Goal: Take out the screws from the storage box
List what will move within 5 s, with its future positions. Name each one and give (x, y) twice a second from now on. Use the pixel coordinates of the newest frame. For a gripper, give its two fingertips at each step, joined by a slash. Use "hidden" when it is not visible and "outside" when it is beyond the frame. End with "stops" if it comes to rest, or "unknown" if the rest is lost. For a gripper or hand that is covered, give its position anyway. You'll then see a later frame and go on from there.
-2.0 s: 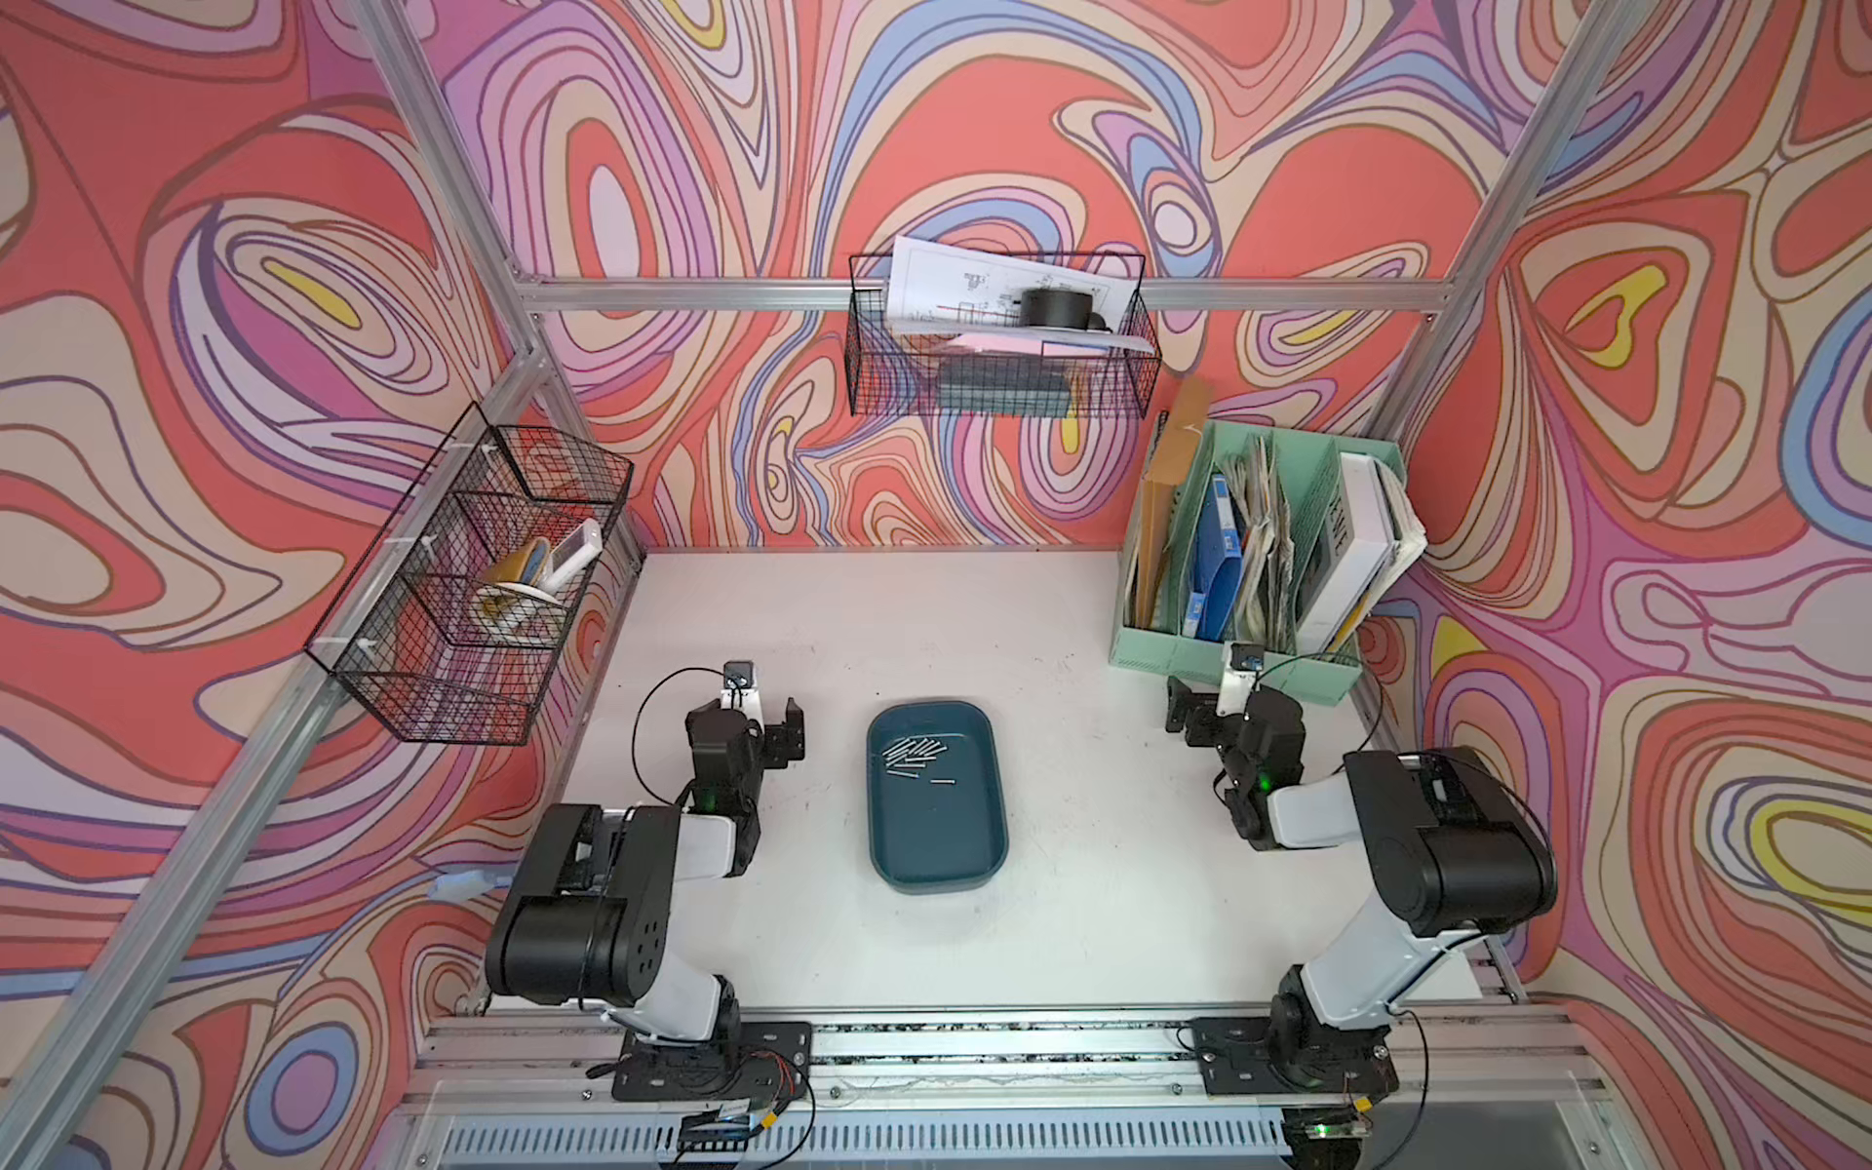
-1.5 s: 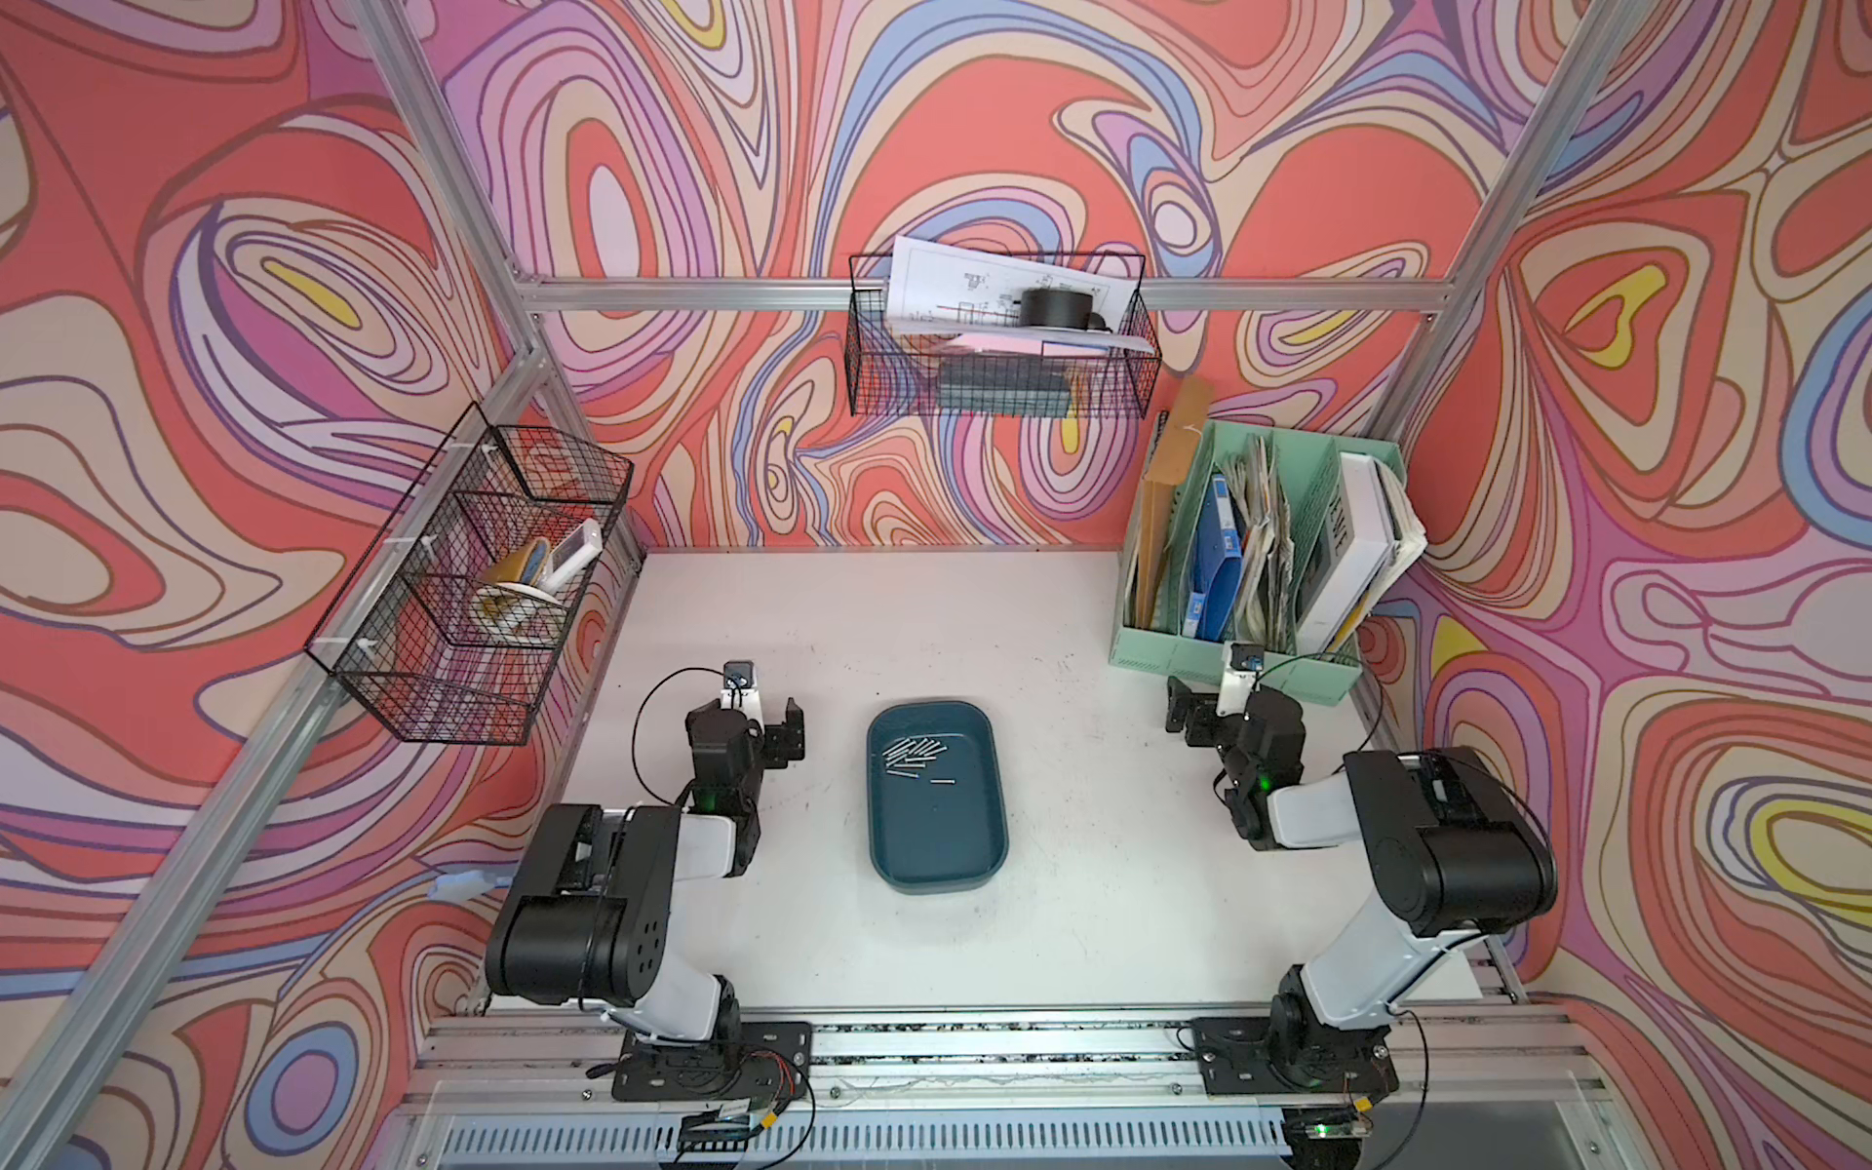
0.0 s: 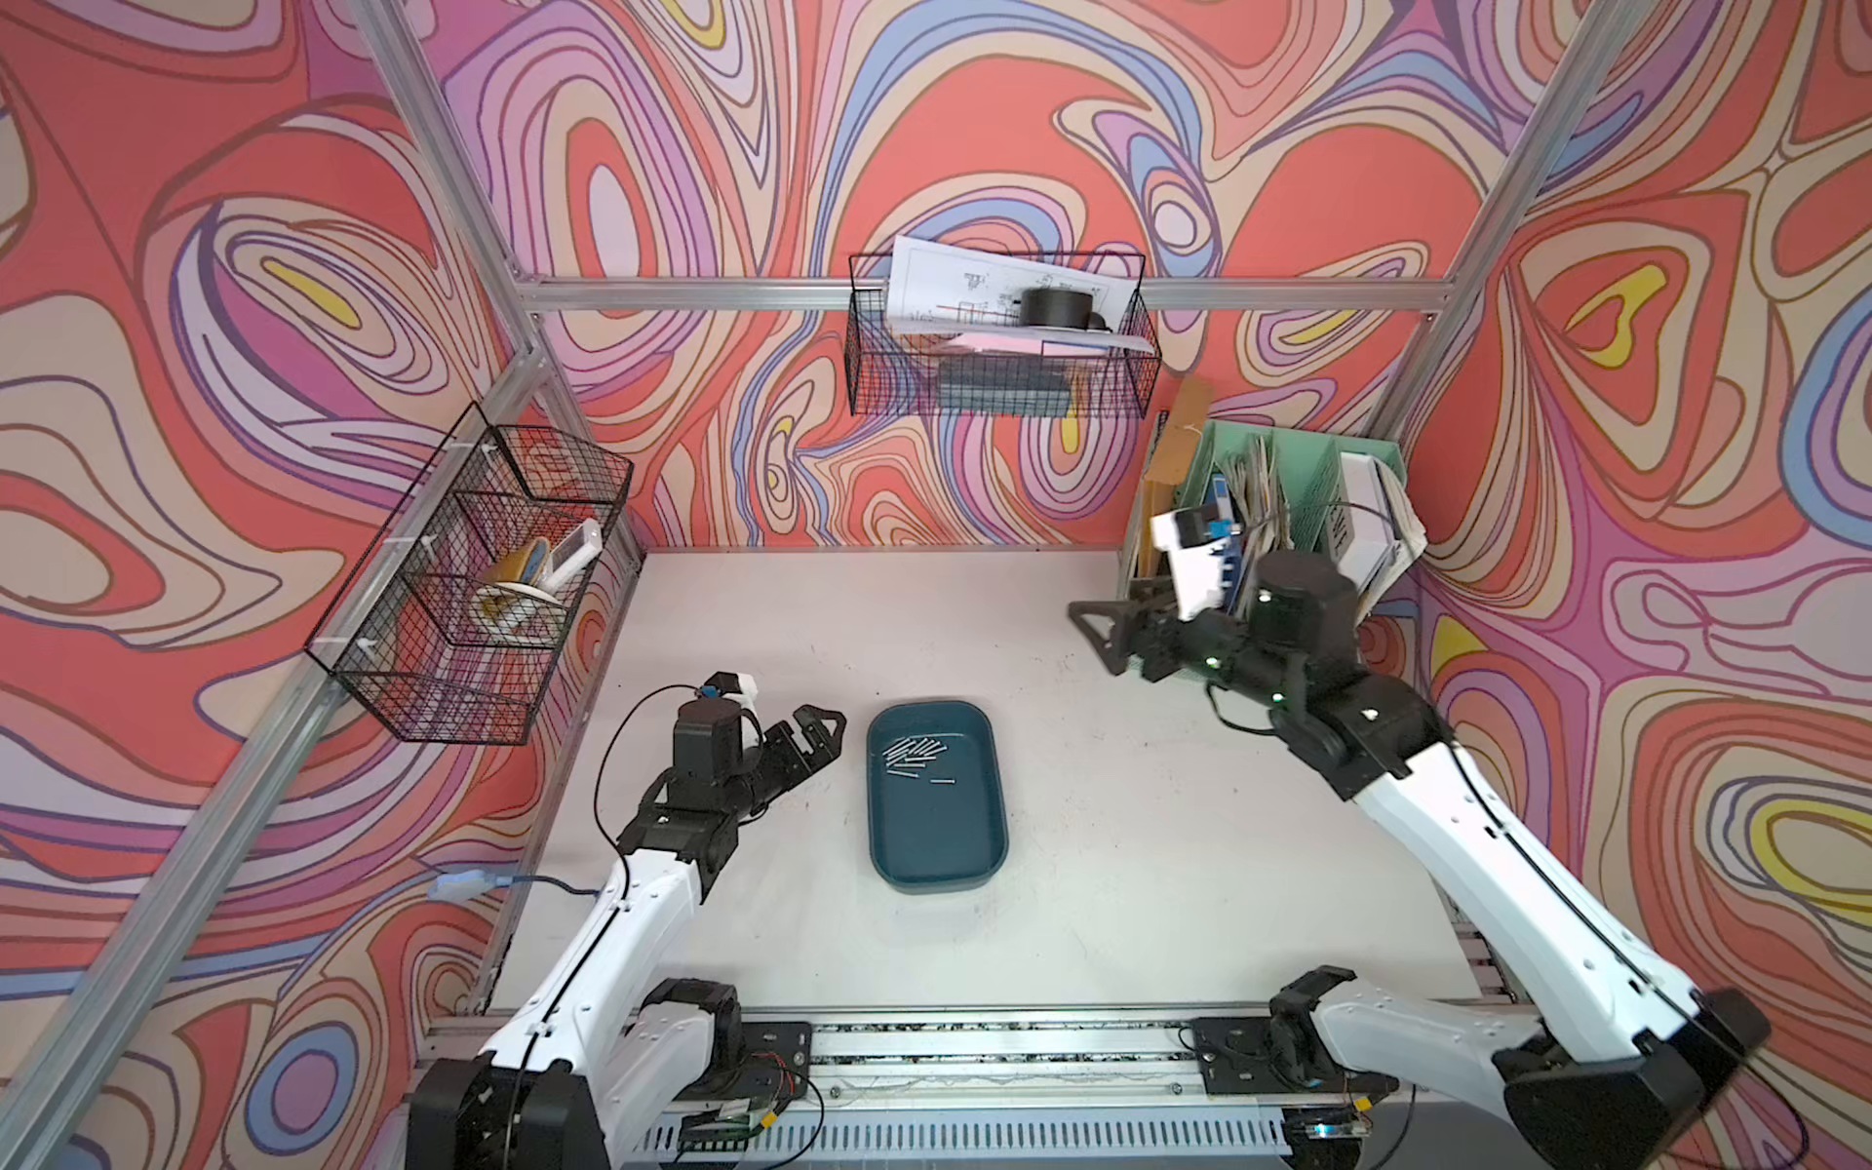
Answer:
robot's left gripper: (793, 753)/(842, 718) (797, 773)/(847, 737) (793, 777)/(844, 741) (783, 782)/(835, 745) stops
robot's right gripper: (1080, 607)/(1135, 588) (908, 770)/(925, 741) (929, 778)/(941, 754) (946, 779)/(955, 760) (945, 786)/(952, 772) (949, 787)/(950, 785) (943, 785)/(944, 783) (962, 722)/(962, 722) (1005, 732)/(1029, 714) (933, 781)/(951, 756) (935, 785)/(949, 762)

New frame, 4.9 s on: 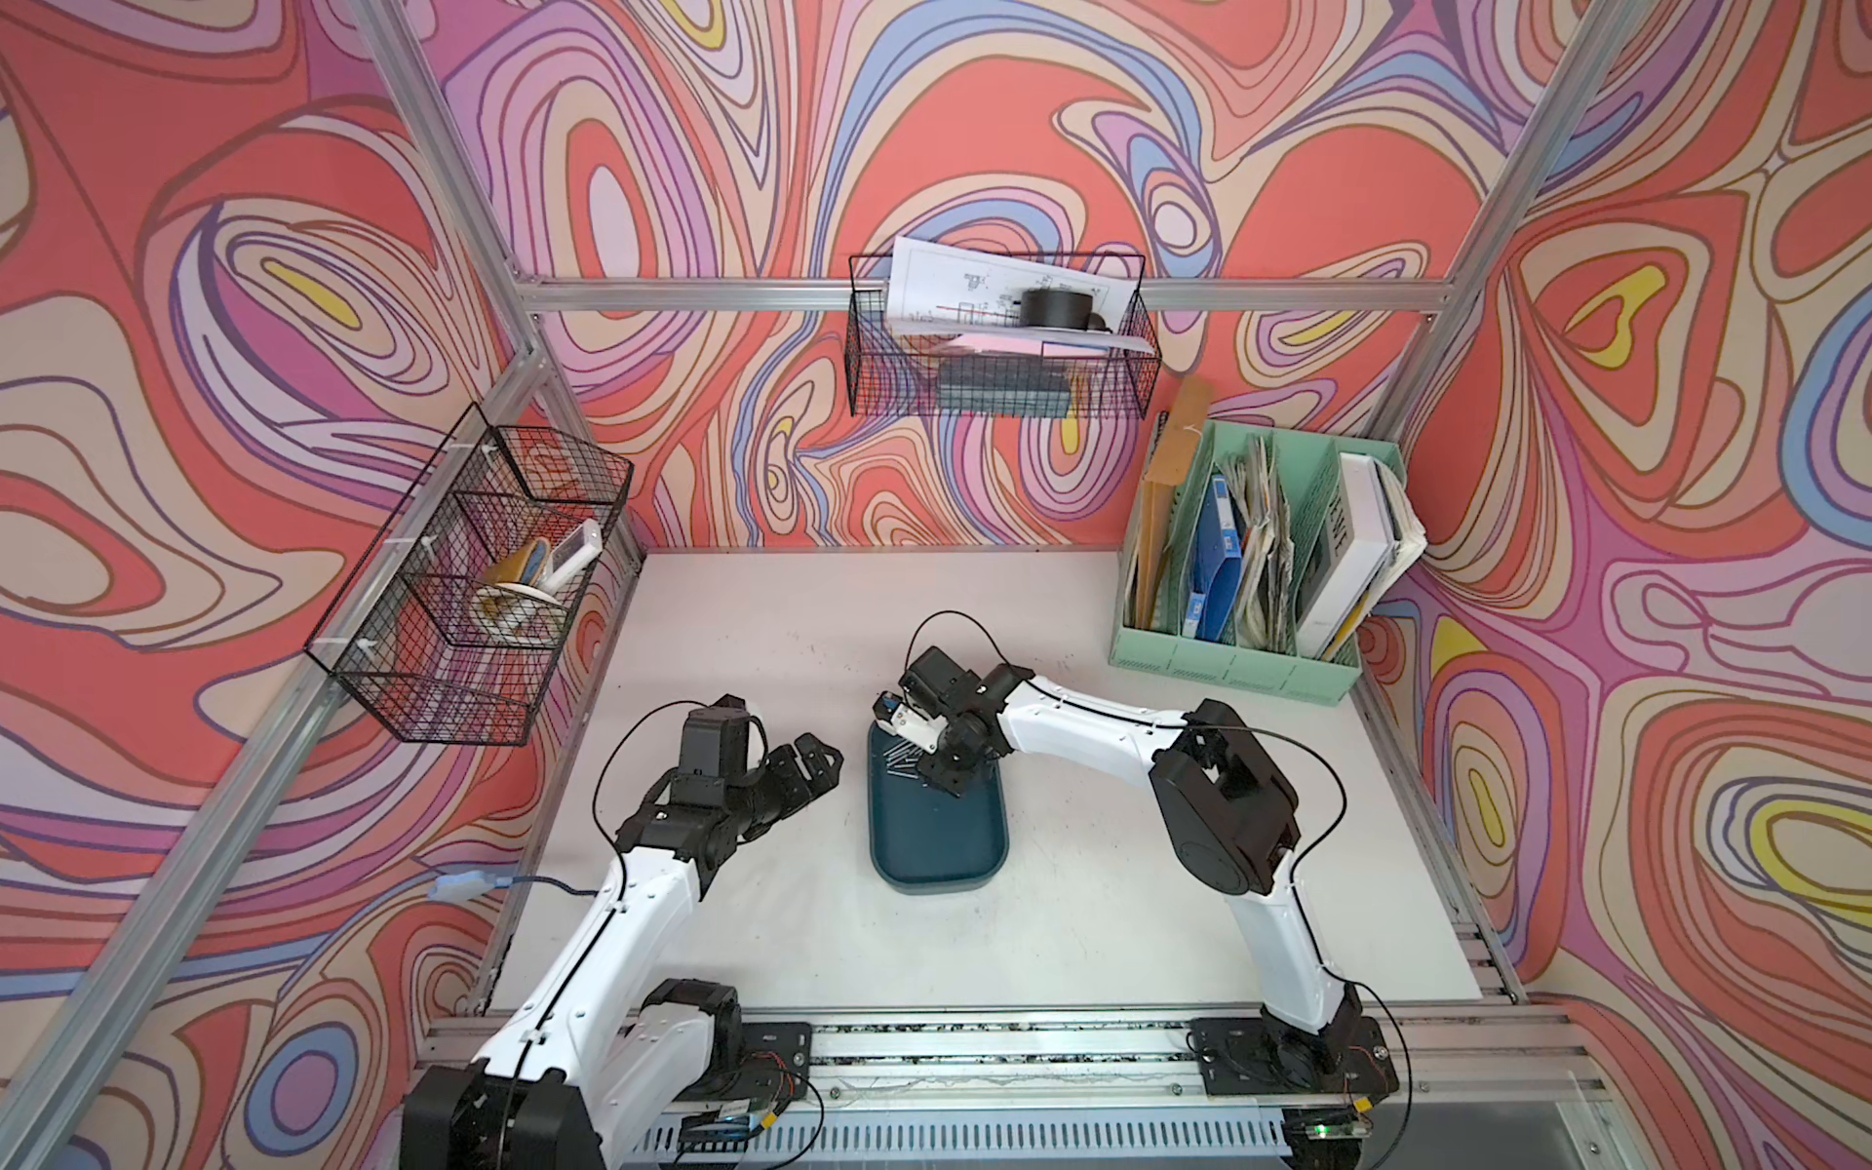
robot's right gripper: (933, 782)/(947, 759) (936, 789)/(946, 771) (936, 790)/(937, 789) (943, 779)/(943, 778) (999, 724)/(999, 723) (1081, 739)/(1082, 739) (1070, 757)/(1071, 757) (1055, 747)/(1085, 742) (950, 705)/(972, 690) (920, 773)/(931, 762) (913, 775)/(924, 764)

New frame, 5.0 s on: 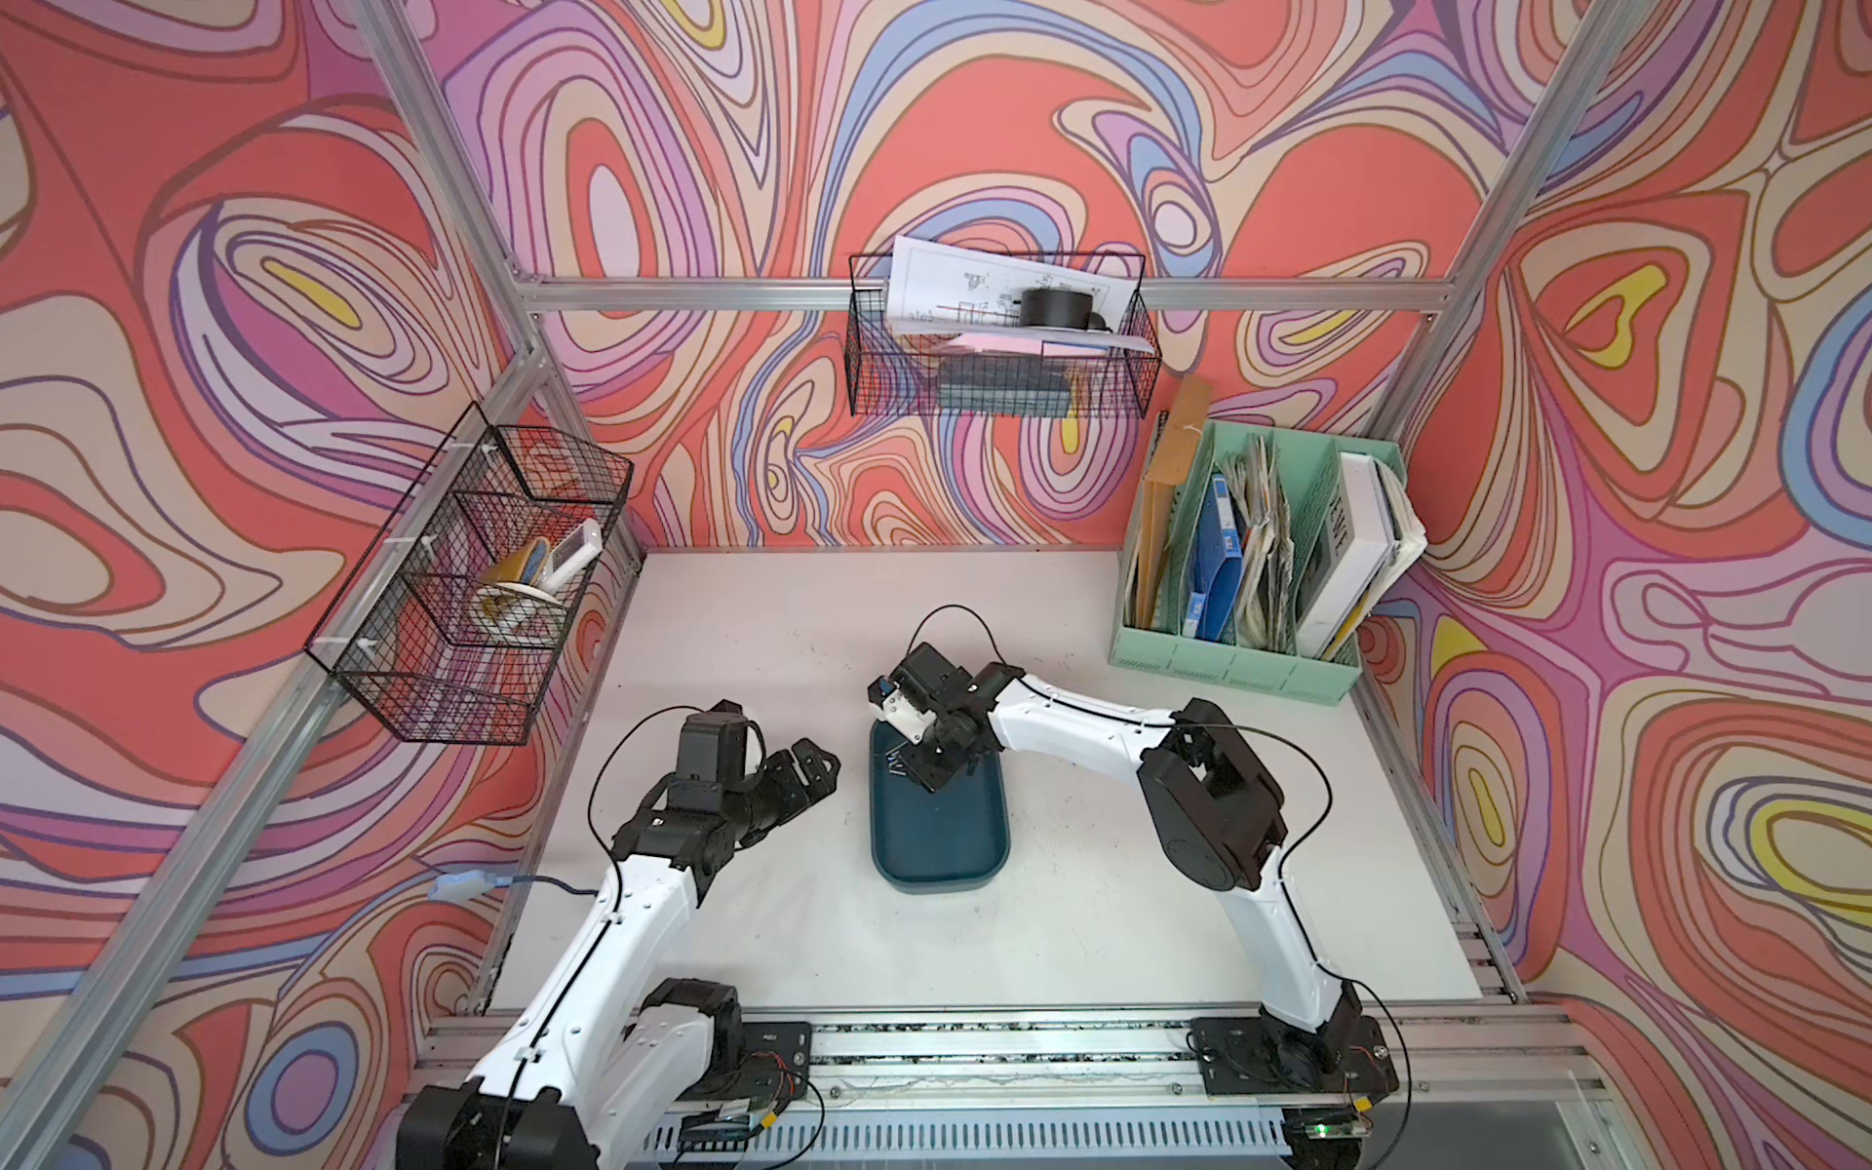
robot's right gripper: (912, 775)/(923, 764) (911, 776)/(921, 767) (913, 778)/(920, 771) (926, 782)/(928, 780) (955, 758)/(958, 756) (1088, 712)/(1091, 712) (1095, 758)/(1097, 758) (1090, 759)/(1097, 759) (1086, 747)/(1100, 746) (987, 690)/(1000, 683) (928, 748)/(939, 739)

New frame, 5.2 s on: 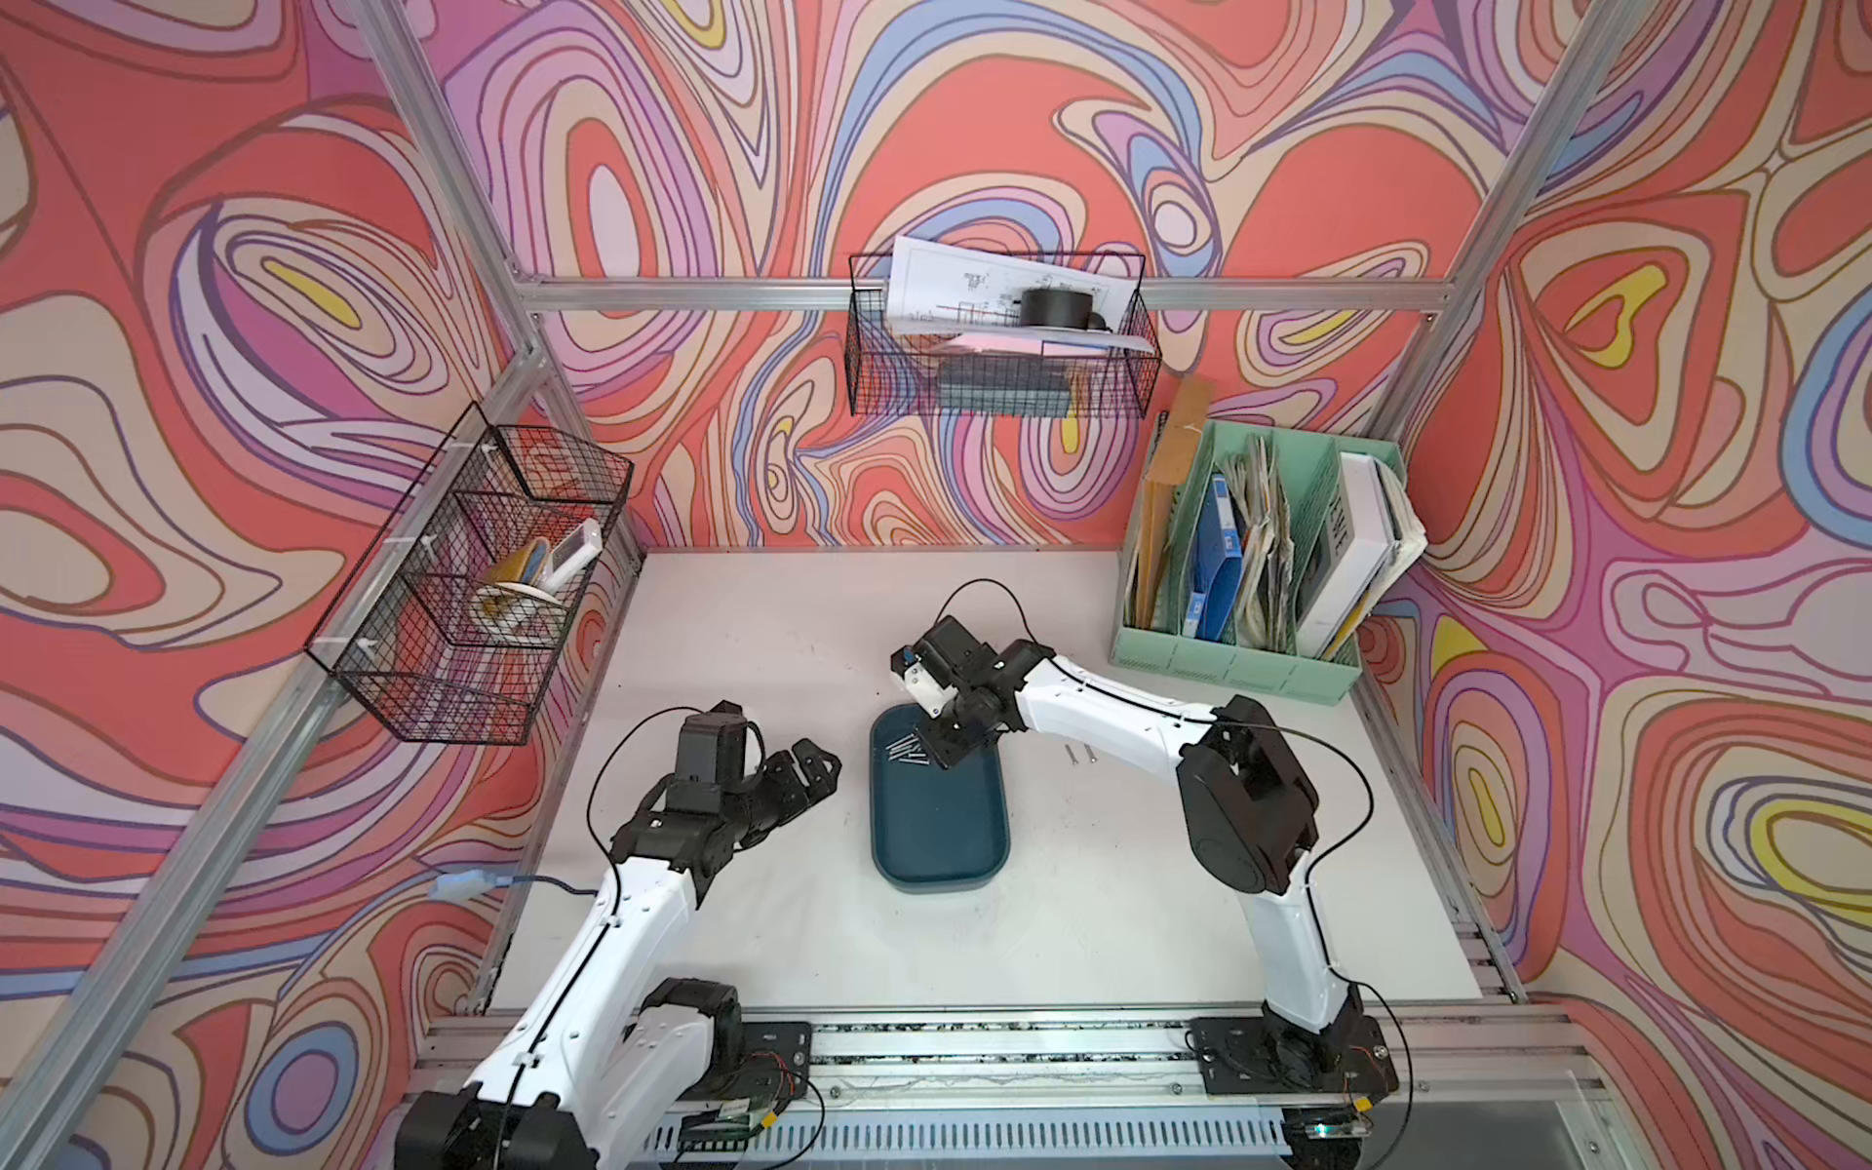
small silver screw: (918, 758) hidden hidden hidden hidden hidden hidden hidden hidden hidden (1044, 755)
robot's right gripper: (928, 751)/(938, 742) (923, 767)/(936, 757) (919, 767)/(928, 759) (916, 775)/(924, 769) (916, 773)/(921, 769) (928, 782)/(930, 780) (957, 763)/(959, 761) (1012, 736)/(1015, 735) (1046, 756)/(1049, 756) (1045, 765)/(1053, 764) (1026, 738)/(1045, 734)

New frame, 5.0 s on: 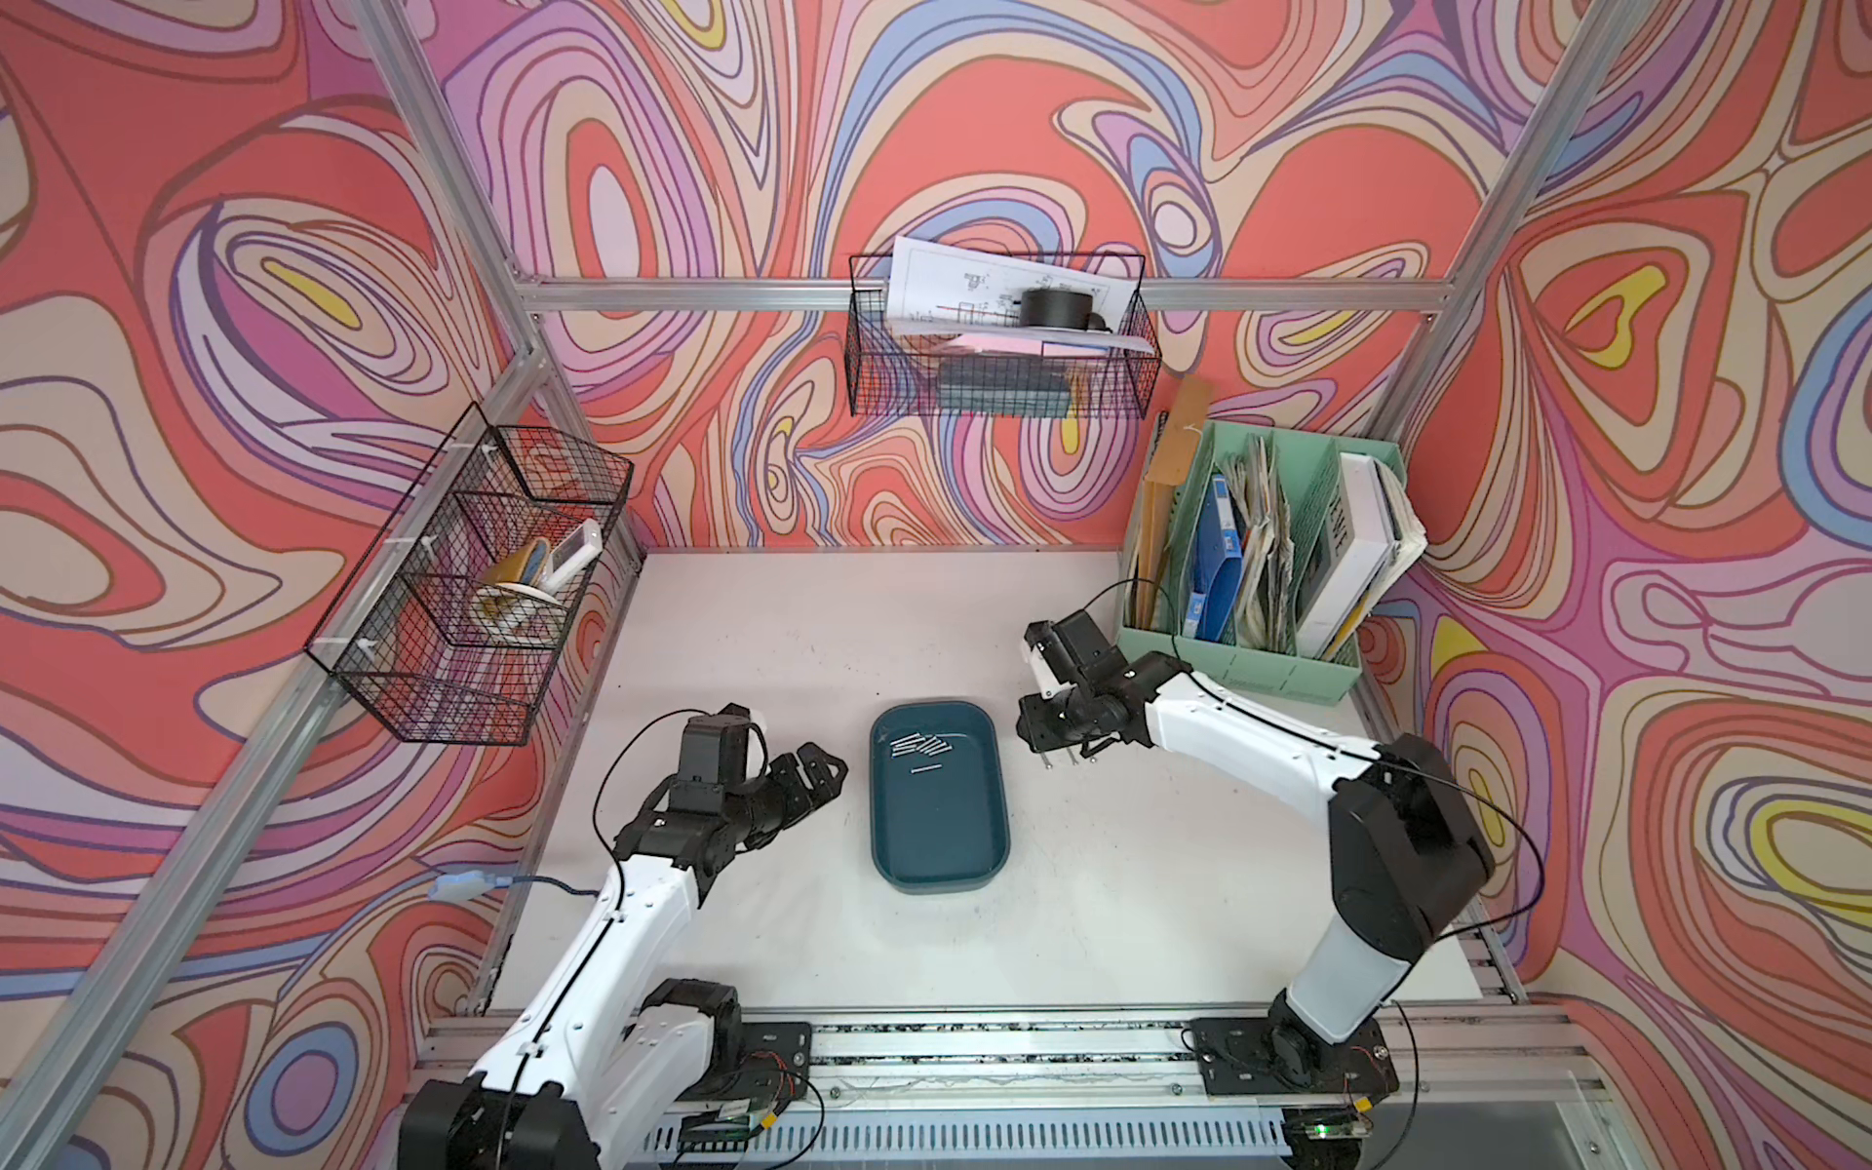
robot's right gripper: (1021, 731)/(1040, 727) (918, 737)/(934, 732) (911, 740)/(928, 751) (919, 782)/(933, 793) (928, 780)/(942, 791) (938, 781)/(949, 786) (917, 768)/(926, 766) (935, 766)/(944, 762) (941, 780)/(952, 775) stops

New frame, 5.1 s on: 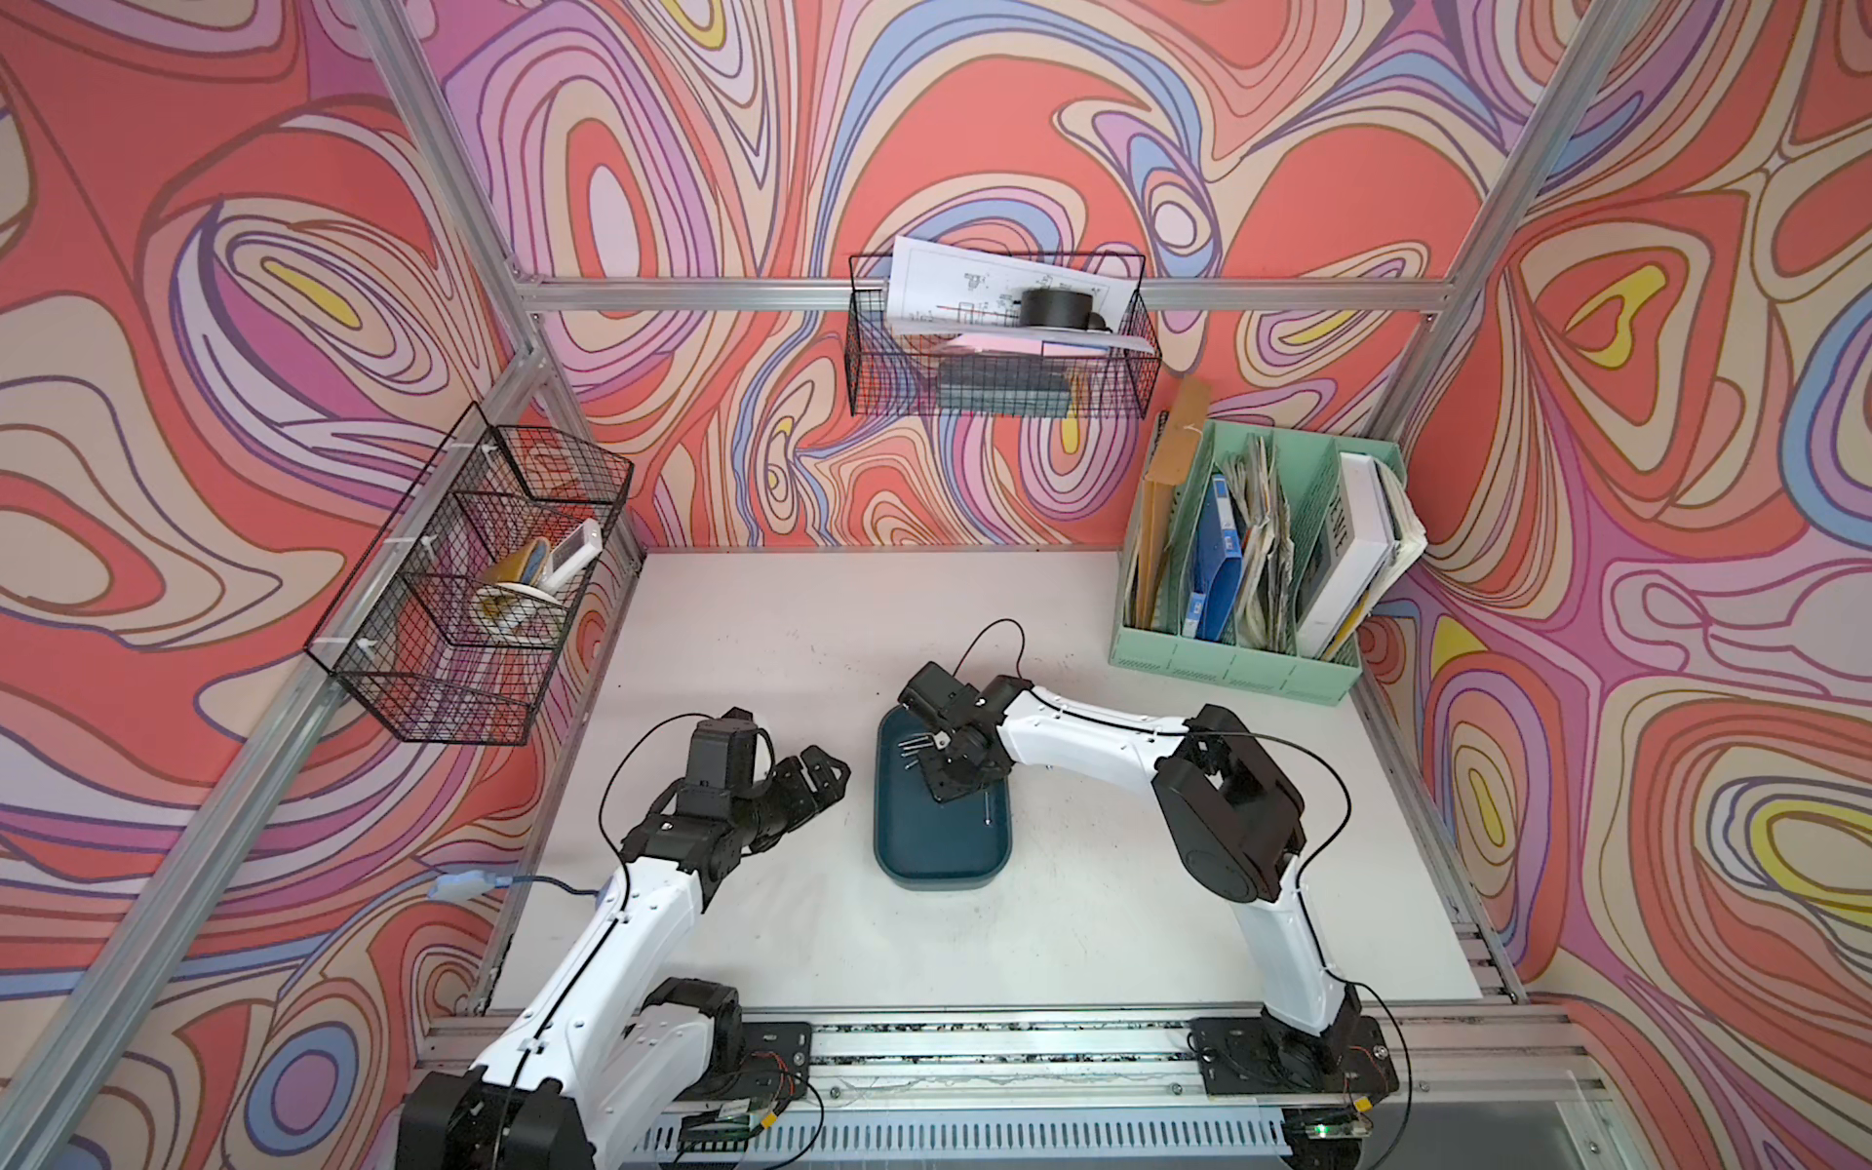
robot's right gripper: (949, 783)/(954, 781) (947, 785)/(956, 782) (949, 789)/(956, 785) (948, 785)/(951, 783) (968, 732)/(971, 731) (1083, 738)/(1087, 738) (1063, 763)/(1066, 763) (1061, 772)/(1065, 772) (1059, 768)/(1070, 767) (957, 740)/(976, 734) (942, 805)/(959, 796)

